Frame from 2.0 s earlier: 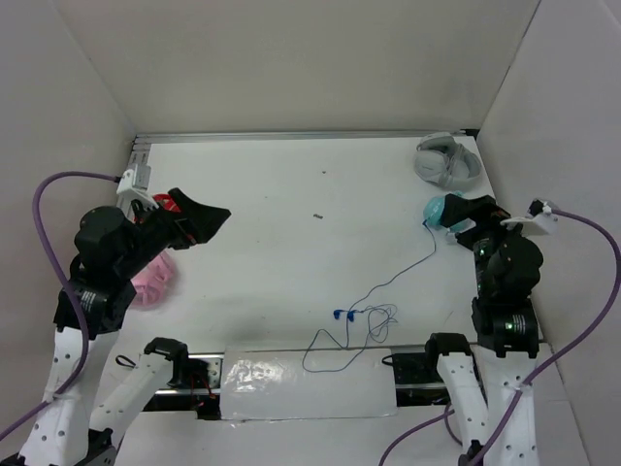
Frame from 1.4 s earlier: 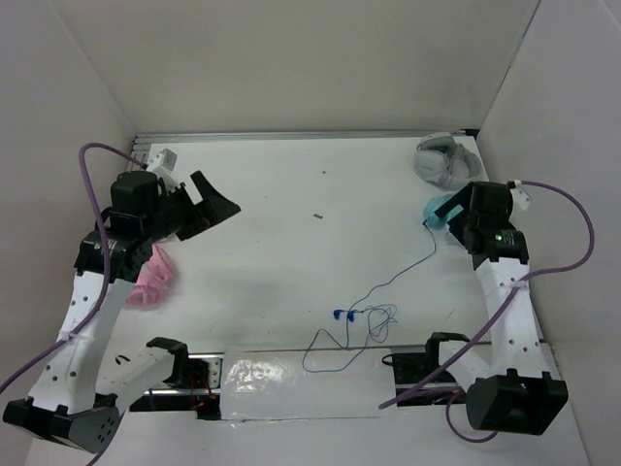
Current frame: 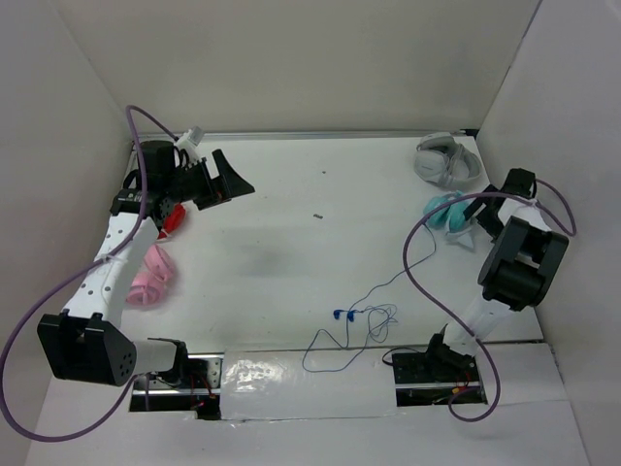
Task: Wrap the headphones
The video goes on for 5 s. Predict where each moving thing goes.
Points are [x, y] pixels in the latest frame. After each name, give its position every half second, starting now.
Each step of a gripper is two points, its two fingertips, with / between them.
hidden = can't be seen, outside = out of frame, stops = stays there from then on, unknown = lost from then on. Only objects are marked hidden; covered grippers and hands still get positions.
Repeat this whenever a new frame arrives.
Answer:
teal cat-ear headphones: [449, 217] [433, 213] [402, 214] [337, 226] [327, 238] [318, 235] [306, 207] [288, 139] [290, 126] [276, 122] [282, 203]
thin blue cable with earbuds: [367, 315] [365, 315] [362, 315] [357, 318] [356, 319] [354, 319] [352, 314] [347, 305] [343, 303] [343, 302] [354, 279]
robot's left gripper: [231, 197]/[253, 188] [228, 197]/[250, 189] [243, 199]/[262, 195] [292, 218]/[306, 224] [300, 226]/[318, 232] [302, 228]/[310, 230] [294, 209]/[302, 213] [262, 132]/[271, 134] [265, 126]/[272, 130] [238, 97]/[245, 105] [264, 193]/[263, 200]
robot's right gripper: [468, 220]/[492, 240] [470, 234]/[472, 235] [414, 207]/[417, 207] [341, 220]/[343, 219] [336, 225]/[339, 223] [333, 222]/[335, 220] [326, 207]/[356, 186] [346, 226]/[377, 210] [311, 254]/[332, 237] [307, 259]/[307, 259] [374, 192]/[374, 192]

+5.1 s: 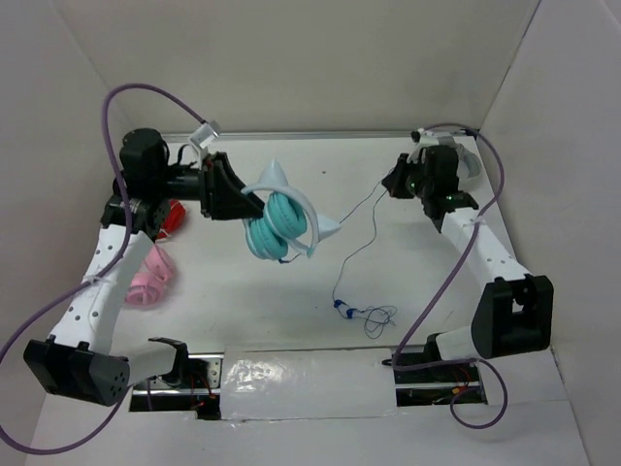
teal cat-ear headphones: [284, 218] [314, 241] [290, 208] [282, 186] [288, 159] [307, 169] [310, 163] [296, 134] [277, 130] [263, 155] [259, 146]
thin blue cable with earbuds: [356, 275] [365, 259] [352, 270] [343, 285] [339, 277] [341, 275] [345, 270] [347, 265] [352, 263] [351, 265] [330, 277]
robot's left gripper: [265, 205]/[264, 212] [295, 231]/[299, 237] [271, 206]/[280, 203] [262, 186]/[270, 179] [267, 162]/[272, 154] [286, 164]/[285, 158] [300, 187]/[298, 183] [266, 123]/[268, 119] [257, 128]/[263, 125] [239, 158]/[246, 153] [237, 152]/[241, 145]
robot's right gripper: [383, 182]/[383, 182] [377, 127]/[377, 127] [342, 175]/[342, 175] [303, 243]/[303, 243] [299, 252]/[299, 252] [290, 239]/[291, 237] [283, 230]/[283, 230] [314, 245]/[314, 245] [368, 200]/[368, 200] [346, 207]/[346, 207] [292, 250]/[292, 250]

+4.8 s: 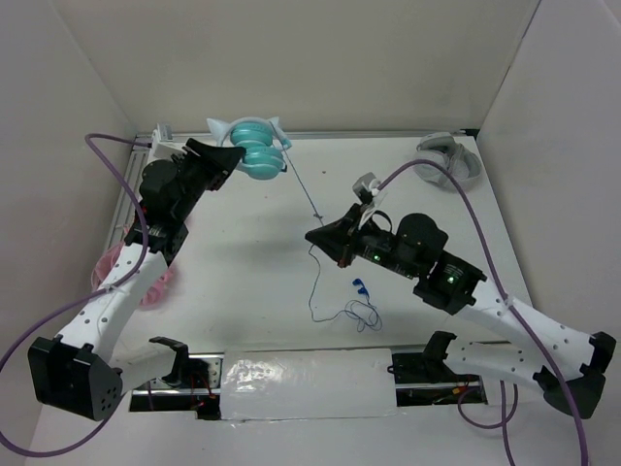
teal cat-ear headphones: [254, 147] [267, 147] [288, 162] [279, 135] [295, 137] [312, 190] [317, 198] [330, 198] [324, 178] [309, 172] [304, 167]
thin blue cable with earbuds: [335, 275] [327, 279] [332, 278] [332, 273] [327, 275] [341, 276] [350, 265] [355, 262] [353, 258] [347, 261] [344, 263]
robot's left gripper: [236, 153]/[241, 147] [249, 152]/[251, 145] [267, 162]/[265, 157] [258, 142]/[259, 137] [274, 139]/[273, 134] [294, 183]/[291, 180] [298, 186]/[296, 187] [311, 195]/[311, 198] [302, 166]/[310, 169] [285, 154]/[294, 155] [283, 148]/[289, 149]
robot's right gripper: [306, 234]/[306, 234] [289, 258]/[289, 258] [288, 243]/[288, 243] [296, 256]/[296, 256] [280, 254]/[280, 254] [319, 201]/[319, 201] [360, 165]/[360, 165] [364, 156]/[364, 156] [367, 152]/[367, 152] [337, 181]/[337, 181] [316, 185]/[322, 182]

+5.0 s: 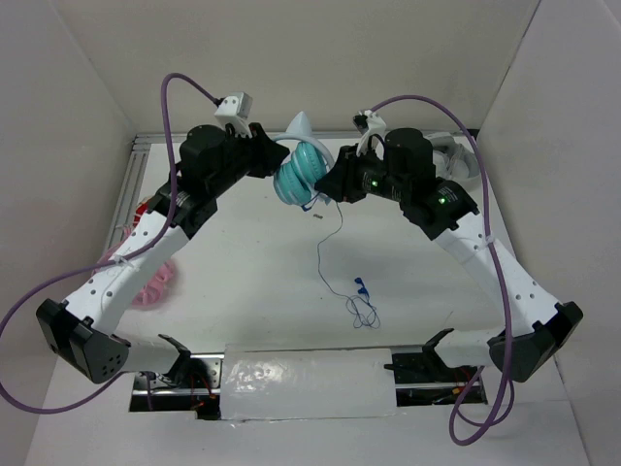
teal cat-ear headphones: [304, 167] [310, 158] [305, 156] [302, 150] [295, 134] [290, 121] [298, 106] [297, 151] [298, 193] [300, 209] [297, 198]
thin blue cable with earbuds: [343, 263] [348, 260] [346, 259] [345, 257] [344, 247] [339, 243] [330, 240] [333, 250] [338, 245] [338, 237] [336, 234]
robot's left gripper: [283, 148]/[289, 149] [286, 139]/[293, 140] [282, 132]/[289, 134] [278, 117]/[283, 120] [267, 111]/[272, 111] [257, 101]/[262, 100] [263, 92]/[267, 89] [277, 112]/[280, 110] [289, 170]/[291, 170] [291, 199]/[295, 200] [267, 190]/[273, 189]
robot's right gripper: [316, 185]/[323, 183] [318, 189]/[336, 175] [334, 191]/[361, 177] [355, 209]/[385, 191] [335, 271]/[354, 245] [315, 266]/[315, 266] [290, 293]/[290, 293] [303, 252]/[303, 252] [315, 190]/[315, 190] [353, 167]/[353, 167] [338, 190]/[338, 190]

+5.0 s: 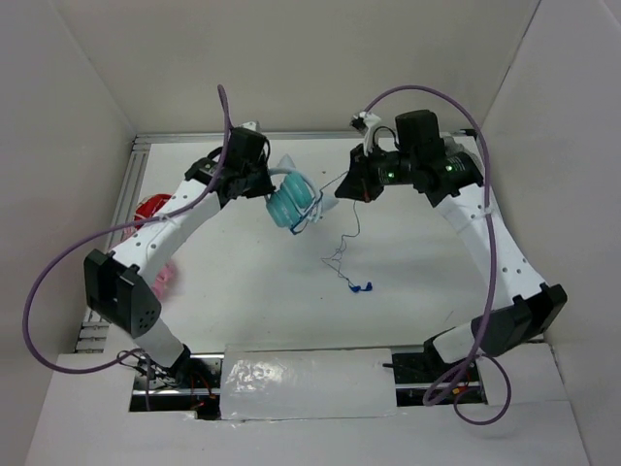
teal cat-ear headphones: [297, 198] [296, 170] [295, 147] [294, 132] [284, 131] [266, 142] [269, 176] [280, 191] [290, 192] [292, 179] [281, 158]
thin blue cable with earbuds: [336, 234] [324, 243] [316, 243] [315, 217] [312, 198] [306, 186] [315, 186] [316, 191] [311, 195] [299, 192] [288, 181]
robot's left gripper: [266, 188]/[271, 187] [264, 175]/[268, 173] [267, 143]/[271, 141] [267, 127]/[270, 124] [261, 114]/[265, 112] [253, 123]/[256, 122] [260, 155]/[262, 155] [272, 192]/[276, 192] [267, 204]/[271, 203] [264, 190]/[268, 188] [256, 179]/[259, 176]
robot's right gripper: [335, 194]/[335, 194] [291, 235]/[291, 235] [282, 264]/[283, 260] [273, 251]/[276, 246] [290, 244]/[290, 244] [349, 211]/[349, 211] [372, 174]/[372, 174] [377, 154]/[377, 154] [334, 178]/[334, 178] [272, 237]/[272, 237] [278, 286]/[279, 284]

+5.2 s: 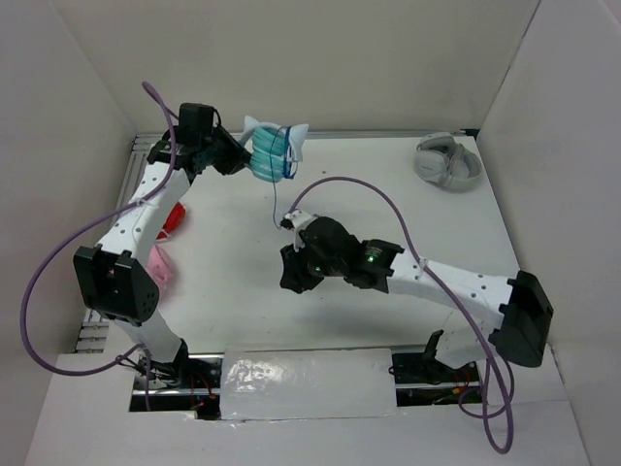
teal cat-ear headphones: [274, 149] [275, 135] [267, 116] [265, 111] [262, 106] [259, 119] [265, 178] [296, 224] [305, 227] [305, 211] [307, 190]
thin blue cable with earbuds: [284, 175] [293, 168] [287, 156] [281, 151] [279, 156] [277, 170] [284, 205] [318, 221] [325, 225] [322, 217] [318, 206]
robot's left gripper: [252, 161]/[255, 158] [256, 148]/[259, 145] [247, 119]/[249, 116] [247, 114]/[249, 111] [247, 104]/[249, 101] [248, 99]/[250, 96] [275, 160]/[276, 161] [296, 204]/[298, 205] [284, 219]/[288, 219] [283, 213]/[287, 213] [293, 187]/[296, 185]
robot's right gripper: [281, 284]/[288, 279] [285, 264]/[308, 260] [296, 299]/[323, 281] [308, 296]/[331, 273] [283, 259]/[302, 233] [278, 268]/[278, 268] [318, 209]/[318, 209] [360, 155]/[360, 155] [368, 158]/[368, 158] [330, 174]/[330, 174] [286, 245]/[286, 245]

